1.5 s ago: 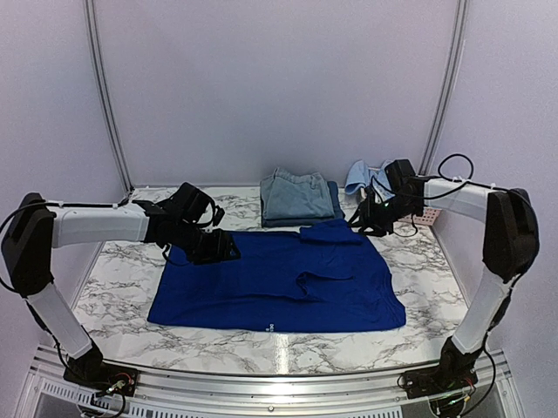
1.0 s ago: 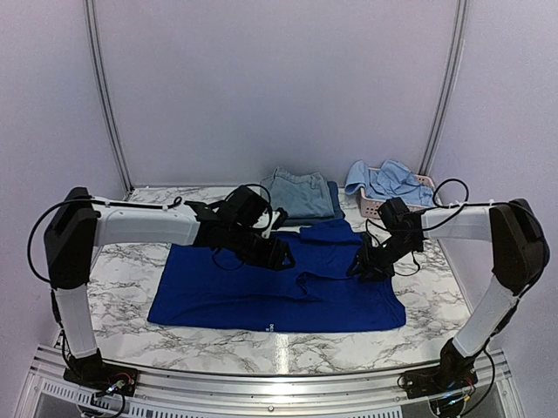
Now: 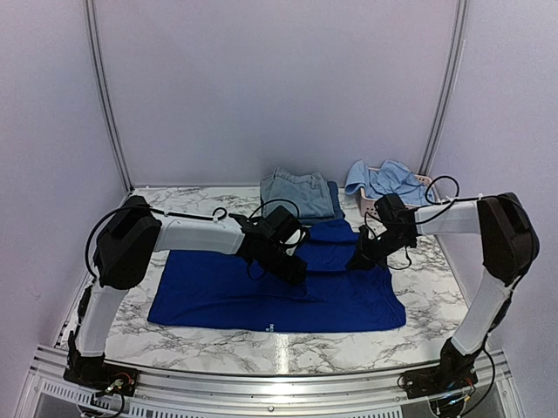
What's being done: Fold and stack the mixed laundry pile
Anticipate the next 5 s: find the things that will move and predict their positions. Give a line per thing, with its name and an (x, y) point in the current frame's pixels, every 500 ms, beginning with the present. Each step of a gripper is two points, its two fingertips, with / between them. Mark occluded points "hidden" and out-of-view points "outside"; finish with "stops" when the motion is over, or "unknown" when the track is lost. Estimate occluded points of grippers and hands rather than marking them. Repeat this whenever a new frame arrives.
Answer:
dark blue T-shirt: (279, 283) (278, 282) (277, 281) (277, 282) (276, 284) (276, 300) (276, 302) (276, 302) (276, 302) (276, 300) (278, 296)
robot's left gripper: (285, 269)/(303, 279) (277, 257)/(292, 262) (266, 258)/(283, 262) (220, 256)/(238, 256) (189, 299)/(206, 298) (175, 300)/(198, 297) (156, 247)/(176, 239) (153, 252)/(173, 246) (158, 252)/(172, 248) (165, 245)/(176, 243) (172, 243)/(172, 243)
robot's right gripper: (348, 266)/(348, 266) (354, 253)/(354, 253) (352, 242)/(356, 246) (331, 262)/(337, 265) (328, 293)/(333, 294) (334, 293)/(345, 295) (352, 234)/(361, 237) (347, 239)/(356, 241) (347, 236)/(347, 236) (348, 225)/(348, 225) (343, 211)/(343, 211)

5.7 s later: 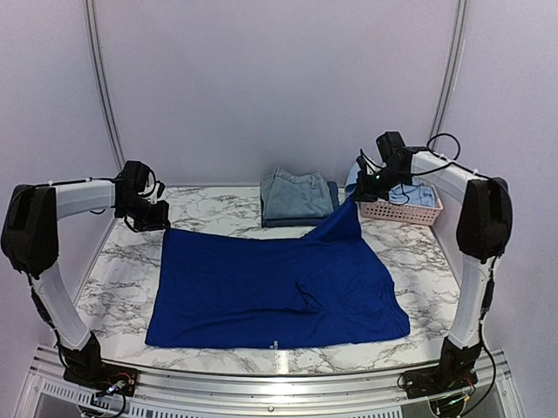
dark blue T-shirt: (279, 289) (277, 288) (277, 294) (278, 299) (279, 304) (280, 309) (280, 309) (278, 300) (277, 293) stops
robot's left gripper: (168, 226)/(168, 226) (159, 232)/(159, 232) (150, 246)/(150, 246) (150, 266)/(150, 266) (145, 284)/(152, 281) (139, 253)/(156, 248) (166, 275)/(179, 272) (173, 266)/(180, 263) (176, 238)/(190, 235) (202, 233)/(216, 232) (200, 232)/(215, 232)
robot's right gripper: (352, 199)/(352, 199) (365, 208)/(365, 208) (374, 226)/(374, 226) (383, 264)/(383, 264) (384, 282)/(384, 282) (369, 268)/(379, 272) (358, 265)/(365, 267) (364, 259)/(371, 261) (342, 262)/(350, 263) (335, 276)/(343, 276) (325, 275)/(326, 275)

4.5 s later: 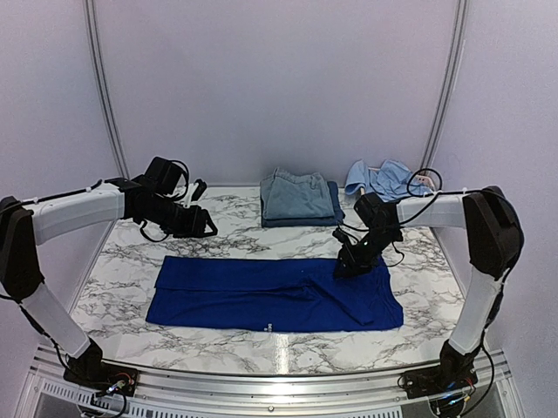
robot's left gripper: (202, 232)/(216, 232) (200, 232)/(215, 232) (202, 238)/(216, 241) (210, 240)/(224, 245) (209, 238)/(223, 244) (209, 238)/(223, 243) (213, 239)/(228, 250) (261, 279)/(270, 299) (256, 267)/(268, 287) (249, 258)/(263, 277) (239, 250)/(255, 269)
robot's right gripper: (334, 276)/(343, 276) (324, 276)/(324, 276) (287, 315)/(290, 314) (330, 269)/(338, 269) (327, 277)/(335, 276) (323, 280)/(323, 280) (301, 314)/(308, 312) (354, 331)/(363, 333) (352, 346)/(362, 349) (350, 343)/(353, 344) (348, 321)/(348, 321)

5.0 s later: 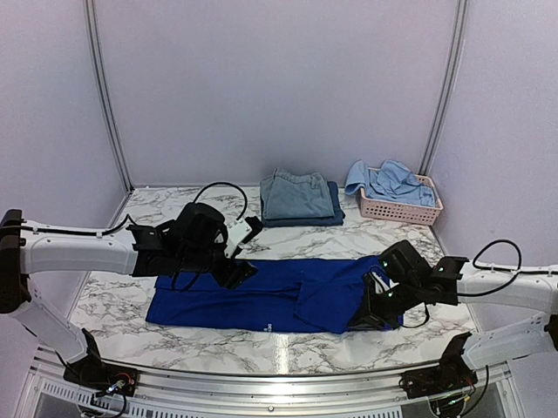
dark blue T-shirt: (277, 294) (277, 294) (277, 293) (277, 293) (277, 293) (256, 292) (242, 294) (252, 294) (276, 291) stops
robot's left gripper: (240, 251)/(256, 271) (205, 222)/(236, 238) (174, 225)/(205, 227) (172, 263)/(202, 261) (198, 267)/(216, 268) (183, 285)/(196, 285) (163, 305)/(177, 303) (171, 292)/(187, 290) (196, 283)/(212, 281) (163, 257)/(179, 247) (149, 278)/(163, 267)
robot's right gripper: (349, 324)/(349, 324) (352, 278)/(352, 278) (365, 276)/(366, 276) (354, 262)/(364, 265) (335, 297)/(346, 299) (323, 284)/(333, 285) (307, 271)/(318, 270) (332, 278)/(342, 278) (364, 279)/(374, 281) (284, 268)/(296, 263) (177, 325)/(186, 315)

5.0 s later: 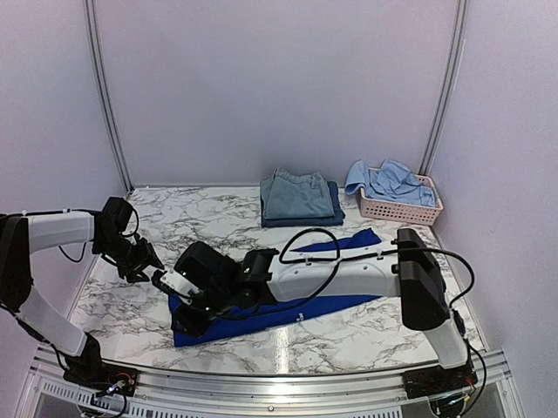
dark blue T-shirt: (280, 289) (280, 289) (280, 289) (280, 289) (280, 288) (280, 288) (279, 286) (279, 283) (292, 281) (301, 280) (307, 279)
robot's left gripper: (149, 278)/(163, 267) (144, 280)/(159, 270) (143, 281)/(158, 271) (146, 287)/(161, 278) (153, 286)/(168, 279) (168, 279)/(174, 277) (173, 279)/(173, 279) (176, 261)/(176, 261) (207, 242)/(207, 242) (243, 243)/(243, 243) (262, 234)/(262, 234)
robot's right gripper: (175, 328)/(183, 319) (176, 351)/(183, 341) (178, 352)/(184, 341) (181, 341)/(185, 334) (182, 336)/(182, 336) (185, 334)/(185, 334) (186, 330)/(186, 330) (174, 314)/(174, 314) (213, 301)/(213, 301) (242, 296)/(242, 296) (267, 286)/(267, 286)

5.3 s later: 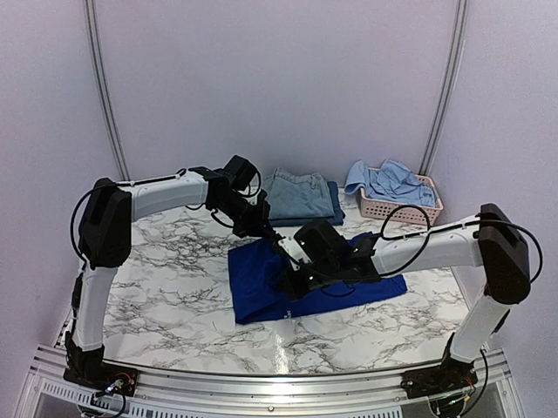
dark blue T-shirt: (310, 279) (314, 279) (317, 279) (320, 279) (319, 279) (319, 279) (319, 279) (319, 279) (308, 292) (292, 305) (287, 303)
robot's left gripper: (273, 236)/(273, 236) (292, 233)/(292, 233) (301, 240)/(301, 240) (308, 244)/(308, 244) (291, 249)/(312, 241) (253, 203)/(280, 195) (250, 226)/(278, 222) (256, 256)/(272, 258) (240, 304)/(247, 307) (224, 288)/(250, 294) (182, 272)/(214, 269)
robot's right gripper: (279, 286)/(279, 286) (300, 285)/(300, 285) (317, 287)/(317, 287) (322, 291)/(322, 291) (328, 295)/(340, 290) (317, 257)/(322, 256) (326, 277)/(329, 278) (327, 284)/(331, 284) (346, 278)/(353, 277) (347, 293)/(354, 292) (312, 264)/(318, 262)

